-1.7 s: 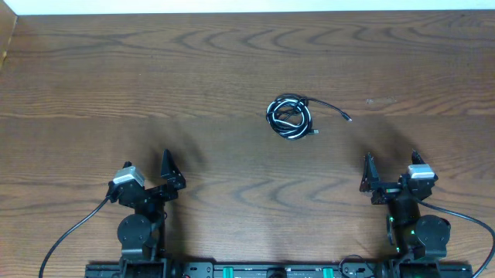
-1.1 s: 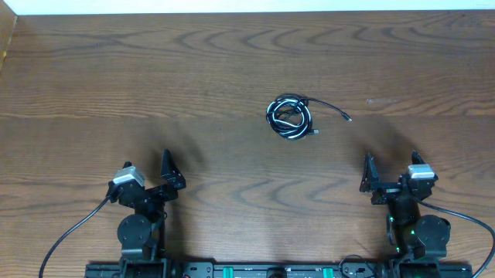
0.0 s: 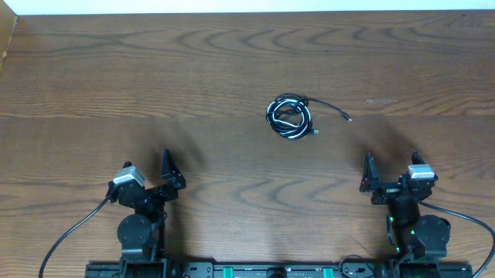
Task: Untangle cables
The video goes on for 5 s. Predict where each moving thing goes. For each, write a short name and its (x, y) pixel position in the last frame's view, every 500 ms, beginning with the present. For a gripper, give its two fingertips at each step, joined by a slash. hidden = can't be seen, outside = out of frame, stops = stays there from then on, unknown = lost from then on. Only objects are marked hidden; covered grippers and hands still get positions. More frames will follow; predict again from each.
black cable: (292, 116) (292, 116) (292, 116) (292, 116) (292, 116) (292, 116) (292, 116) (292, 116) (292, 116) (292, 116) (289, 127)
robot's left gripper: (130, 163)/(167, 153) (130, 163)/(167, 153) (130, 163)/(167, 153) (130, 163)/(167, 153) (129, 162)/(167, 152) (131, 148)/(172, 141) (172, 102)/(209, 96) (228, 104)/(231, 103) (252, 109)/(265, 107) (264, 120)/(278, 119) (274, 126)/(275, 126)
robot's right gripper: (367, 156)/(410, 153) (367, 156)/(410, 153) (367, 156)/(410, 153) (367, 156)/(410, 153) (367, 156)/(410, 153) (366, 156)/(408, 153) (371, 144)/(413, 139) (359, 98)/(397, 95) (342, 103)/(355, 104) (323, 113)/(336, 115) (317, 112)/(329, 113)

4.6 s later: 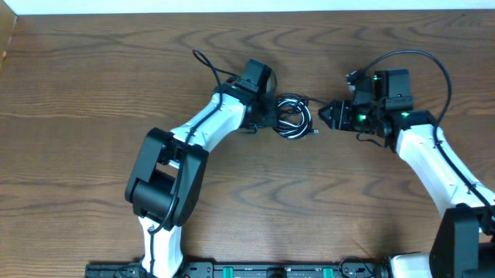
black cable: (292, 116) (288, 130) (287, 136) (287, 135) (288, 135) (289, 135) (289, 136) (288, 136) (281, 138) (271, 140) (261, 142)
white cable: (290, 117) (286, 129) (285, 133) (285, 133) (286, 133) (288, 134) (287, 135) (285, 136) (278, 138) (269, 141) (259, 145)
robot's left gripper: (266, 122)/(279, 120) (272, 128)/(273, 129) (254, 121)/(267, 124) (265, 122)/(267, 122) (269, 125)/(270, 126) (268, 132)/(270, 132) (269, 123)/(276, 124) (280, 115)/(291, 115) (276, 117)/(283, 117) (282, 127)/(283, 127) (280, 129)/(281, 129)
robot's right gripper: (319, 112)/(332, 114) (318, 111)/(330, 112) (318, 127)/(328, 129) (322, 130)/(333, 132) (317, 143)/(317, 143) (306, 137)/(321, 138) (315, 136)/(321, 136) (316, 137)/(316, 137) (309, 138)/(309, 138) (301, 139)/(301, 139) (294, 139)/(294, 139)

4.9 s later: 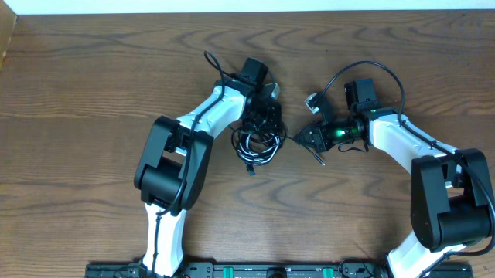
black cable: (261, 142) (259, 143) (257, 144) (255, 147) (253, 150) (251, 154) (249, 156) (250, 155) (251, 150) (252, 145) (252, 144)
white cable: (259, 144) (257, 145) (256, 147) (254, 149) (253, 152) (251, 155) (249, 158) (249, 156) (251, 151) (252, 146) (252, 146)
robot's left gripper: (281, 131)/(282, 130) (270, 126)/(272, 126) (257, 127)/(268, 124) (264, 132)/(265, 132) (258, 137)/(268, 134) (257, 137)/(270, 134) (250, 142)/(264, 139) (254, 141)/(267, 139) (273, 141)/(274, 141) (265, 134)/(277, 132) (255, 134)/(268, 133)
robot's right gripper: (295, 139)/(295, 139) (291, 140)/(291, 140) (291, 140)/(291, 140) (288, 143)/(288, 143) (287, 154)/(292, 151) (283, 173)/(286, 168) (287, 168)/(287, 168) (285, 167)/(285, 167) (282, 165)/(282, 165) (279, 163)/(279, 163) (278, 163)/(278, 163)

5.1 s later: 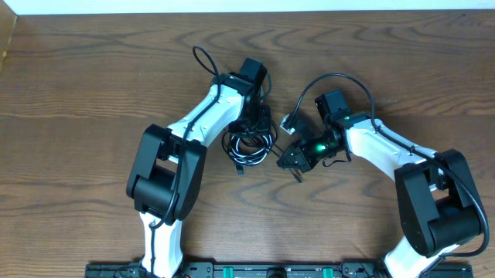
black cable: (251, 144) (251, 142) (251, 139) (251, 137) (250, 136) (249, 133) (247, 131) (246, 130) (241, 128) (238, 125) (237, 124)
white cable: (251, 147) (250, 143) (249, 140) (248, 137) (248, 135) (247, 133) (247, 130) (247, 129) (242, 127) (238, 125) (237, 123)
robot's left gripper: (256, 135)/(268, 134) (266, 138)/(267, 138) (269, 138)/(270, 138) (251, 122)/(256, 121) (240, 130)/(245, 129) (240, 140)/(243, 139) (240, 142)/(242, 141) (246, 145)/(248, 144) (244, 136)/(245, 136) (242, 127)/(243, 127) (237, 127)/(243, 124)
robot's right gripper: (278, 163)/(278, 163) (277, 164)/(277, 164) (268, 159)/(268, 159) (269, 160)/(269, 160) (270, 160)/(270, 160) (267, 160)/(267, 160) (266, 159)/(266, 159) (263, 155)/(263, 155) (260, 152)/(260, 152) (254, 151)/(254, 151) (253, 151)/(253, 151)

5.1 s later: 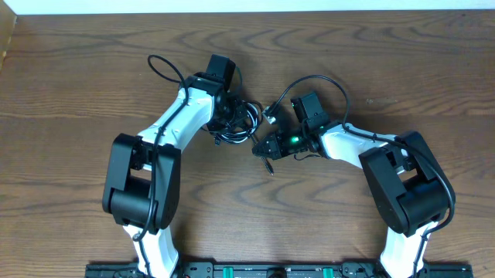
robot's left gripper: (237, 126)/(242, 123) (242, 124)/(246, 122) (242, 127)/(244, 126) (243, 127)/(245, 125) (244, 127)/(245, 126) (246, 127)/(247, 126) (247, 126)/(247, 126) (240, 134)/(244, 132) (244, 129)/(250, 125) (247, 135)/(251, 131) (248, 133)/(249, 132)
robot's right gripper: (253, 151)/(253, 151) (253, 152)/(253, 152) (253, 152)/(253, 152) (253, 152)/(253, 152) (253, 152)/(253, 152) (253, 152)/(254, 152) (263, 130)/(266, 131) (254, 135)/(257, 136) (256, 135)/(257, 136) (256, 136)/(258, 137) (257, 132)/(260, 132)

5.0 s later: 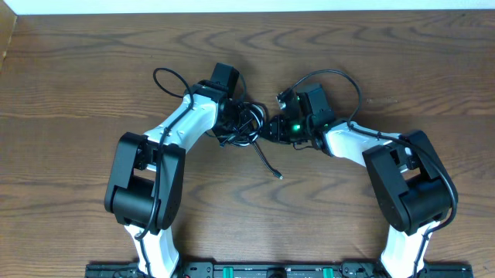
black cable: (242, 126) (241, 125) (240, 125) (240, 127) (244, 127) (249, 128) (251, 129) stops
robot's left gripper: (248, 133)/(249, 132) (249, 132)/(250, 132) (248, 133)/(249, 133) (249, 134)/(250, 133) (254, 135)/(255, 134) (258, 137)/(259, 136) (243, 137)/(244, 136) (225, 118)/(229, 115) (195, 128)/(213, 116) (191, 127)/(215, 111) (191, 126)/(215, 111)
robot's right gripper: (257, 132)/(260, 132) (250, 128)/(257, 129) (248, 128)/(254, 128) (247, 141)/(254, 141) (248, 143)/(254, 142) (259, 145)/(263, 145) (272, 137)/(275, 137) (263, 114)/(288, 115) (269, 109)/(297, 111) stops

